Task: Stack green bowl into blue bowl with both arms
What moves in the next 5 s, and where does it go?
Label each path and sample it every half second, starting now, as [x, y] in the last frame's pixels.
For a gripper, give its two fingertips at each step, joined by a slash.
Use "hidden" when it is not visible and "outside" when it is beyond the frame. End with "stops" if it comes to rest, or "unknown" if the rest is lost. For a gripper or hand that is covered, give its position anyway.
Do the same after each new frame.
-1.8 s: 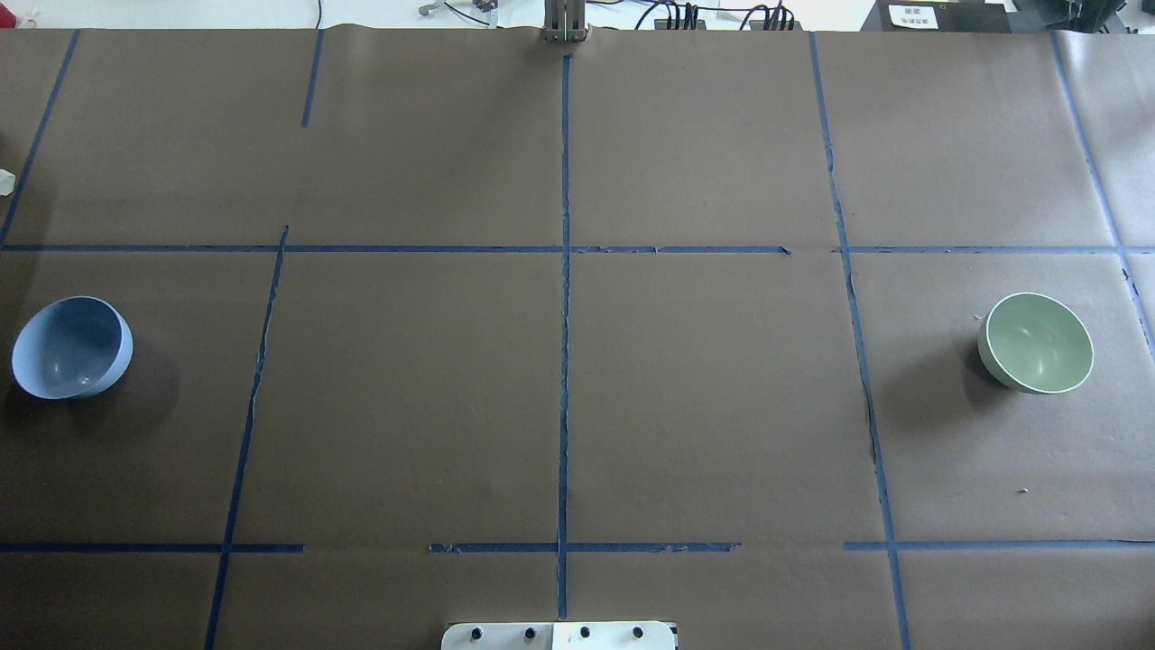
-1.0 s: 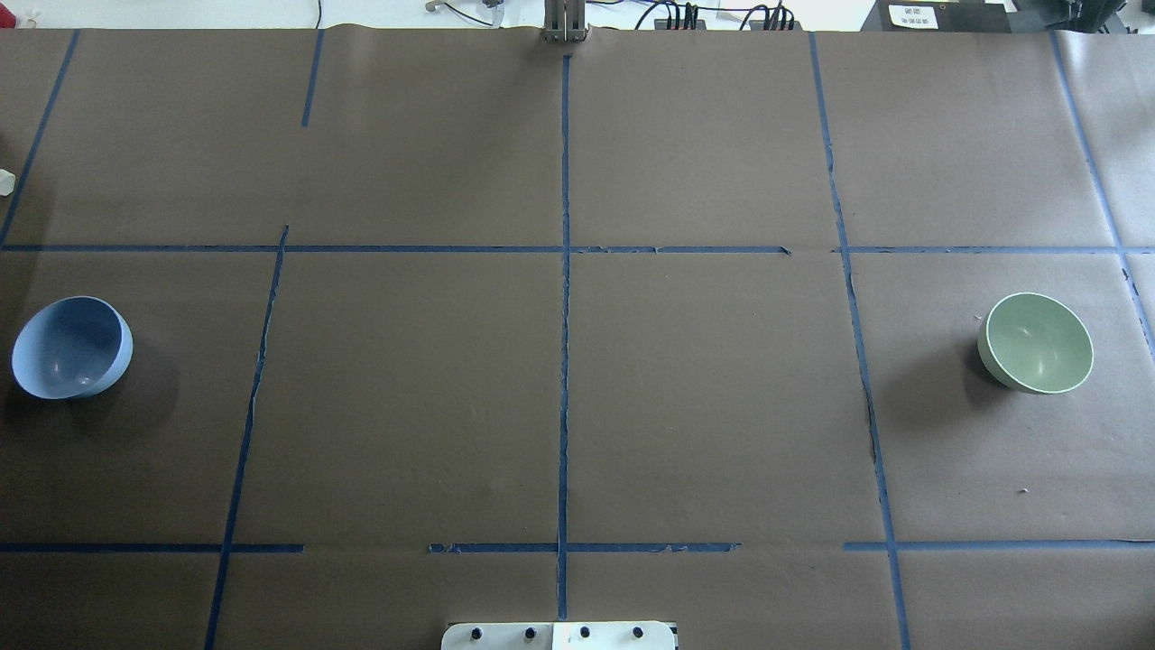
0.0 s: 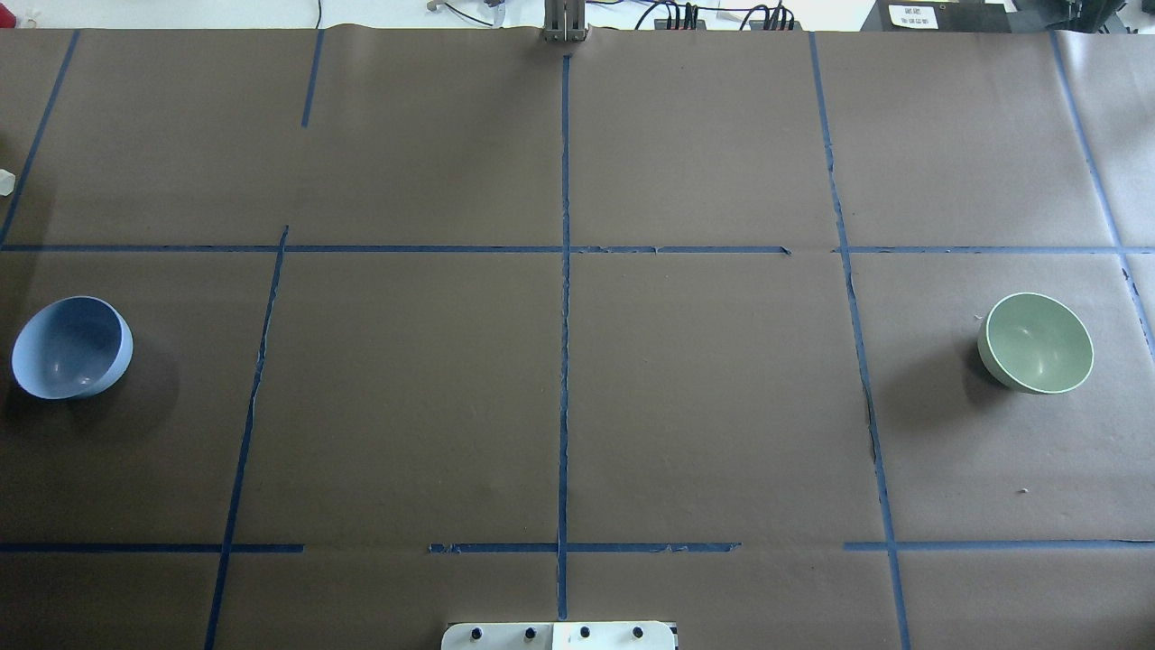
blue bowl: [72, 348] [72, 348] [72, 348] [72, 348] [72, 348] [72, 348] [83, 341] [113, 320] [143, 299] [275, 269] [436, 253]
robot's left gripper: outside outside outside outside outside/[6, 304] outside/[41, 338] [7, 345]/[41, 346] [28, 345]/[36, 346] [78, 328]/[80, 328] [213, 260]/[216, 259] [400, 277]/[403, 276]

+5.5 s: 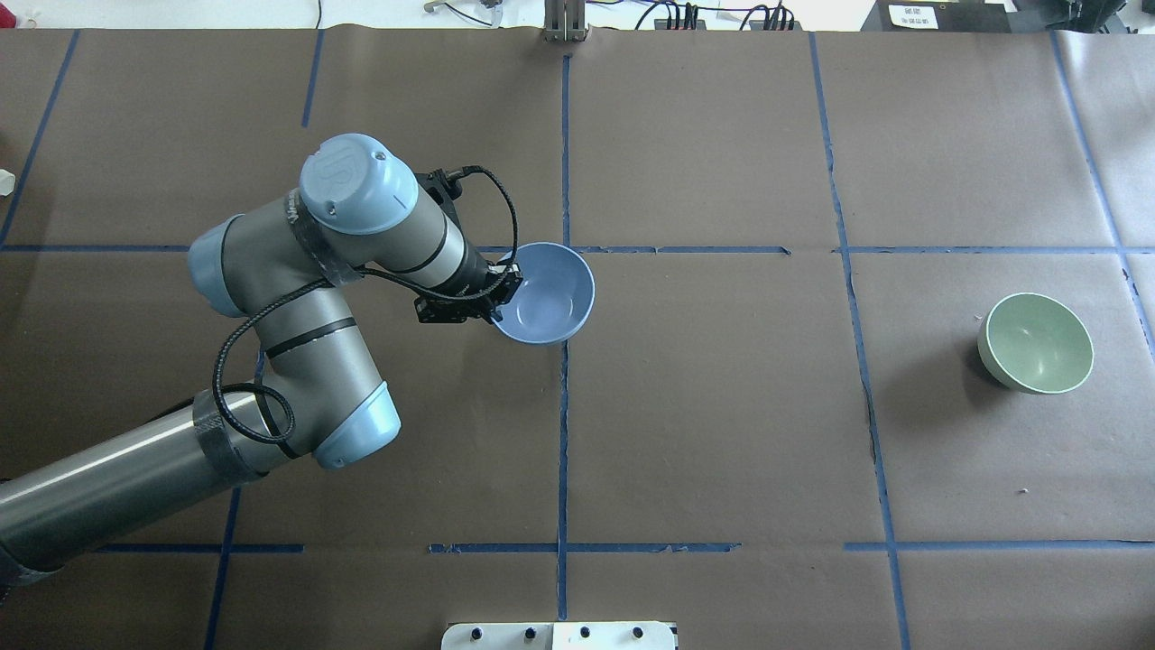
blue bowl: [543, 294] [552, 311] [559, 323] stops
green bowl: [1036, 343] [1036, 343] [1036, 343] [1036, 343] [1036, 343] [1036, 343] [1036, 343] [1034, 340] [1031, 325] [1003, 265] [873, 215]
robot's left gripper: [492, 317]/[494, 316] [509, 336]/[513, 334] [472, 336]/[529, 314] [395, 310]/[463, 282] [277, 304]/[358, 289] [165, 310]/[253, 307] [144, 314]/[232, 314] [141, 316]/[229, 314] [124, 326]/[213, 324] [86, 334]/[177, 329] [3, 298]/[97, 303]
robot's right gripper: outside outside outside outside [1126, 290]/outside [1046, 321]/[1102, 332] [1038, 342]/[1095, 352] [1039, 344]/[1077, 351] [1052, 343]/[1054, 344] [1029, 291]/[1031, 291] [899, 204]/[900, 205]

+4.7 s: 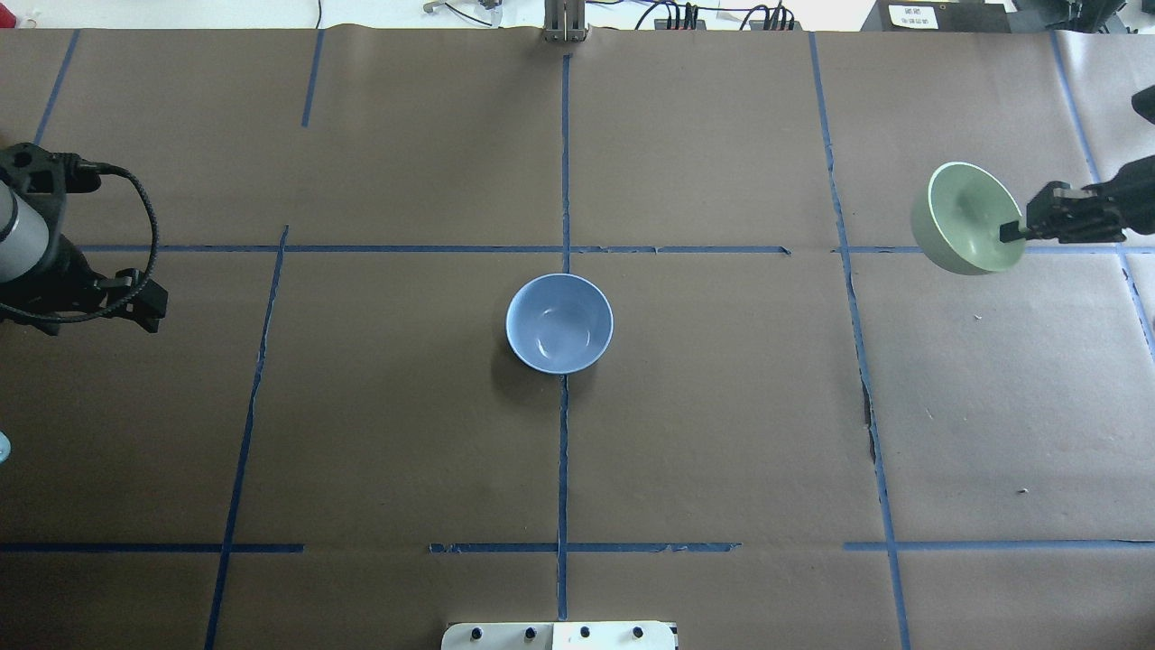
green bowl: [969, 218] [784, 212] [619, 224] [561, 286] [561, 294] [559, 308] [558, 320] stops
robot's left gripper: [58, 325]/[150, 323] outside/[34, 282] outside outside outside outside outside outside outside outside outside
robot's right gripper: [984, 243]/[986, 244] [803, 198]/[805, 199] [651, 247]/[653, 248] [597, 302]/[599, 303] [594, 311]/[597, 312] [578, 297]/[606, 308] [599, 268]/[654, 292] [729, 238]/[785, 254] [912, 247]/[965, 247] [1071, 279]/[1121, 267] outside

